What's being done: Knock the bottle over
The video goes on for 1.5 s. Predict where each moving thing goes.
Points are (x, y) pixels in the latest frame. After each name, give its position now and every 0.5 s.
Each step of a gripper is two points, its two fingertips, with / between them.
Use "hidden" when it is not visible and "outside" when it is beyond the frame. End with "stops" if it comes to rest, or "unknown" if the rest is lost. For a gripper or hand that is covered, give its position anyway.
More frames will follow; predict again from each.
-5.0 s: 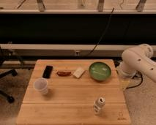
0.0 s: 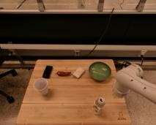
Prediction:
robot's right gripper: (114, 97)/(113, 96) (114, 100)/(113, 99) (109, 105)/(108, 103) (101, 108)/(101, 107)

